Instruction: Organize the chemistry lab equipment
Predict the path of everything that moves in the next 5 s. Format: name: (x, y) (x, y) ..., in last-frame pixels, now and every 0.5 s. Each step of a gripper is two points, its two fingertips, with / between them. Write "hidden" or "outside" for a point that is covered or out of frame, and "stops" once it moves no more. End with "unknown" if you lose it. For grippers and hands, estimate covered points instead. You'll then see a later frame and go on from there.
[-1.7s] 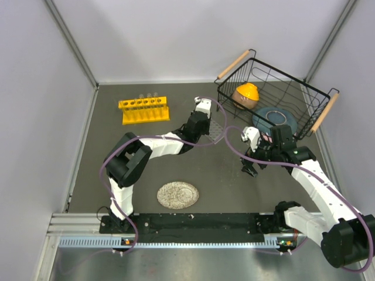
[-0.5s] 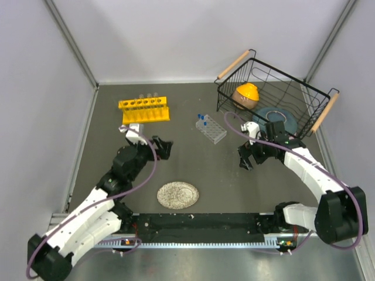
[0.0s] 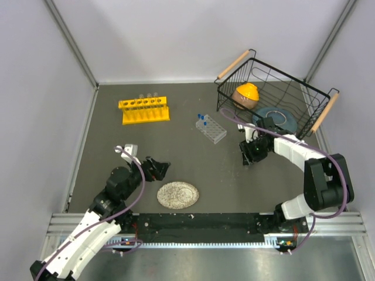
blue-capped test tube: (247, 162) (247, 158) (236, 156) (230, 157) (227, 159) (227, 159) (227, 159) (227, 159) (225, 160) (223, 161) (226, 169)
robot's left gripper: (154, 162)/(169, 163) (168, 167)/(179, 167) (188, 169)/(196, 169) (216, 160)/(220, 161) (220, 163)/(225, 164) (221, 162)/(227, 164) (222, 160)/(227, 163) (225, 157)/(229, 159) (228, 156)/(229, 157) (226, 159)/(227, 160) (230, 170)/(231, 171)
robot's right gripper: (244, 164)/(251, 160) (249, 163)/(250, 162) (240, 161)/(241, 161) (230, 163)/(230, 162) (229, 163)/(230, 163) (230, 163)/(230, 163) (230, 163)/(230, 163) (229, 164)/(229, 163) (229, 165)/(229, 163) (232, 172)/(234, 160) (231, 167)/(232, 155)

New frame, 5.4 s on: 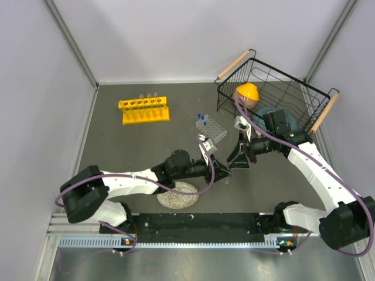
blue-capped test tube: (228, 175) (228, 174) (227, 172) (220, 150) (212, 129) (208, 122) (207, 122) (207, 123) (207, 124) stops
robot's left gripper: (231, 172)/(232, 173) (231, 171)/(232, 173) (223, 165)/(228, 173) (184, 155)/(199, 165) (156, 162)/(173, 165) (153, 163)/(170, 165) stops
robot's right gripper: (227, 166)/(227, 161) (227, 166)/(227, 163) (227, 162)/(227, 162) (223, 139)/(223, 139) (212, 118)/(212, 117) (208, 117)/(208, 117) (207, 117)/(207, 117) (206, 117)/(207, 117) (207, 117)/(207, 117) (208, 120)/(208, 120) (207, 123)/(208, 123)

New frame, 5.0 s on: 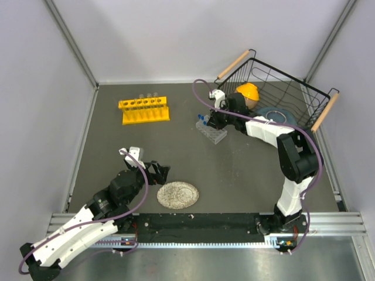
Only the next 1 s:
robot's left gripper: (151, 163)/(168, 166) (150, 162)/(168, 165) (134, 140)/(153, 138)
robot's right gripper: (207, 124)/(208, 123) (208, 132)/(213, 127) (235, 115)/(251, 102)

